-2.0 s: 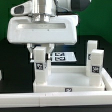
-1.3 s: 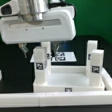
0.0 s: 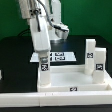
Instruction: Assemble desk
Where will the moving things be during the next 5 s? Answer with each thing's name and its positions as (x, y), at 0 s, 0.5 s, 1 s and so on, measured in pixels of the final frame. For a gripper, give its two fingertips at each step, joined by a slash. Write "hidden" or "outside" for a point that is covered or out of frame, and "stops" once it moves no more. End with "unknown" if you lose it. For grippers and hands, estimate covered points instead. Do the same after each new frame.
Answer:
white desk leg: (45, 67) (44, 67) (44, 67) (45, 67) (47, 68) (45, 70) (45, 70) (44, 70) (44, 70) (44, 70) (45, 71)
gripper: (44, 59)/(44, 62) (40, 58)/(49, 61) (35, 59)/(55, 59) (39, 59)/(52, 58) (43, 58)/(50, 59) (45, 59)/(47, 62) (37, 60)/(54, 61) (32, 61)/(55, 59) (38, 60)/(47, 60) (42, 59)/(44, 62) (43, 59)/(44, 64)

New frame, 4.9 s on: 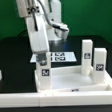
white desk top with attached legs: (70, 80) (70, 80) (70, 80) (70, 80) (71, 80) (73, 82) stops
gripper: (42, 58)/(43, 63) (38, 59)/(55, 62) (32, 62)/(56, 61) (38, 62)/(48, 62) (37, 61)/(41, 63) (43, 59)/(41, 62) (47, 60)/(40, 64) (43, 60)/(45, 66) (38, 61)/(54, 64) (41, 62)/(47, 64) (47, 61)/(43, 65)

